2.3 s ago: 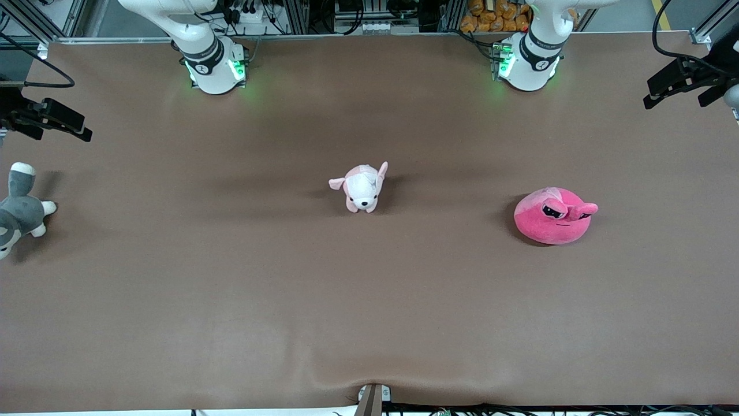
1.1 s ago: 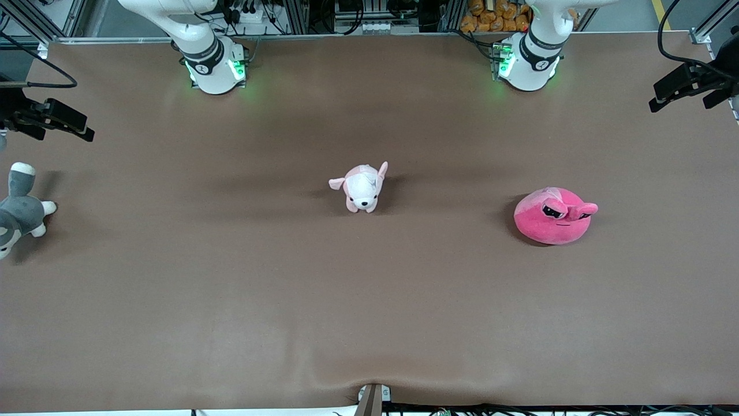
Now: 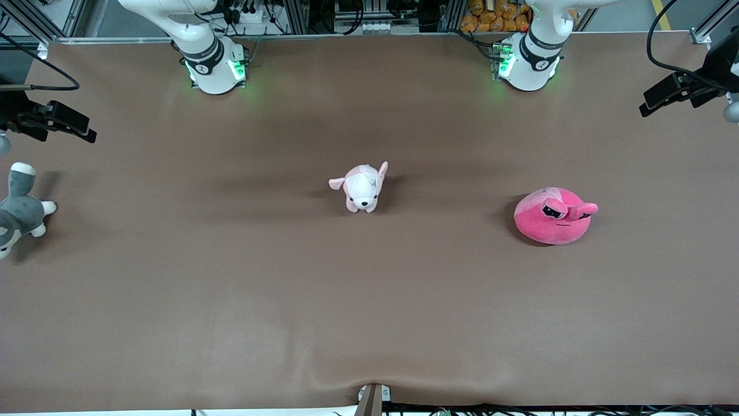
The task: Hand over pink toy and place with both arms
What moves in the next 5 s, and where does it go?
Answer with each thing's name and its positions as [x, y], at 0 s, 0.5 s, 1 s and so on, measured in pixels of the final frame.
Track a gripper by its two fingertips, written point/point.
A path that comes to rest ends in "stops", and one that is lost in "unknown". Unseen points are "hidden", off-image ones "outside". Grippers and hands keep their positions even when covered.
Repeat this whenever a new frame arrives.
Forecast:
robot's left gripper: [646, 115]/[693, 105] [646, 128]/[689, 115] [636, 152]/[669, 130] [615, 179]/[633, 149] [594, 204]/[601, 171] [590, 221]/[592, 187] [588, 223]/[589, 190] [584, 223]/[585, 194] [581, 219]/[582, 199] [580, 213]/[580, 207] [581, 214]/[581, 210]
robot's right gripper: [50, 135]/[95, 136] [52, 136]/[97, 137] [53, 136]/[97, 137] [58, 138]/[103, 139] [62, 140]/[106, 140] [64, 140]/[108, 140] [65, 141]/[109, 141] [65, 141]/[110, 141] [65, 141]/[110, 141] [66, 141]/[110, 141] [72, 143]/[116, 142]

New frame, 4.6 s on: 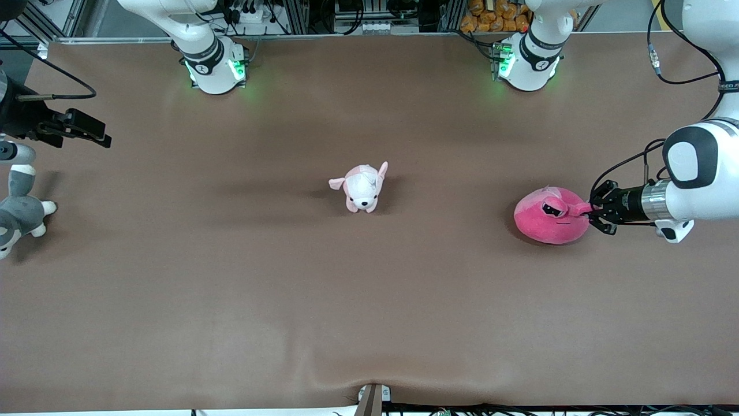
round pink plush toy: [553, 215] [560, 224] [539, 218] [511, 209] [458, 199] [393, 202] [351, 199] [310, 196] [300, 194] stops
robot's left gripper: [580, 212]/[580, 208] [582, 214]/[582, 210] [584, 207]/[584, 203] [540, 199]/[540, 194] [484, 186]/[484, 181] [398, 186]/[397, 180] [334, 185]/[333, 180] [308, 177]/[307, 172] stops
robot's right gripper: [66, 141]/[110, 141] [77, 145]/[121, 144] [87, 156]/[131, 154] [120, 174]/[162, 169] [147, 186]/[189, 177] [220, 172]/[251, 156] [266, 173]/[298, 151] [265, 195]/[297, 177] [251, 202]/[285, 186] [247, 193]/[280, 178] [254, 188]/[288, 175]

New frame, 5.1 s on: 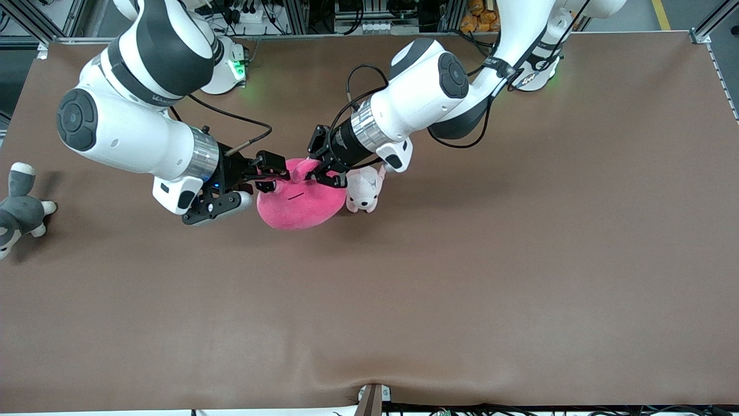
round pink plush toy: [300, 194] [300, 194] [304, 194] [264, 195] [222, 196] [180, 197] [172, 200] [167, 202] stops
robot's left gripper: [304, 176]/[303, 171] [304, 176]/[303, 171] [305, 177]/[303, 172] [321, 192]/[313, 164] [390, 214]/[383, 175] [468, 220]/[474, 181] [532, 196]/[555, 164] [575, 173]/[613, 154] [613, 134]/[658, 124] [627, 118]/[675, 111] [628, 116]/[675, 110]
robot's right gripper: [254, 188]/[289, 175] [261, 186]/[288, 176] [272, 184]/[281, 180] [235, 189]/[240, 188] [168, 192]/[172, 191] [148, 188]/[151, 187] [138, 193]/[140, 191] [135, 195]/[137, 193] [105, 206]/[115, 200] [70, 205]/[96, 196] [62, 198]/[104, 191]

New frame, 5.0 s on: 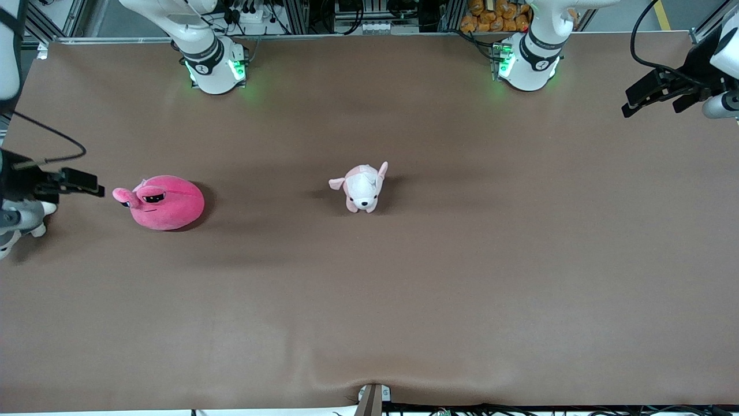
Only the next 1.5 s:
robot's left gripper: [628, 116]/[676, 110] [634, 117]/[684, 109] [641, 112]/[691, 104] [650, 113]/[701, 104]
robot's right gripper: [60, 196]/[102, 190] [45, 147]/[90, 147] [30, 131]/[74, 134] [34, 131]/[78, 133]

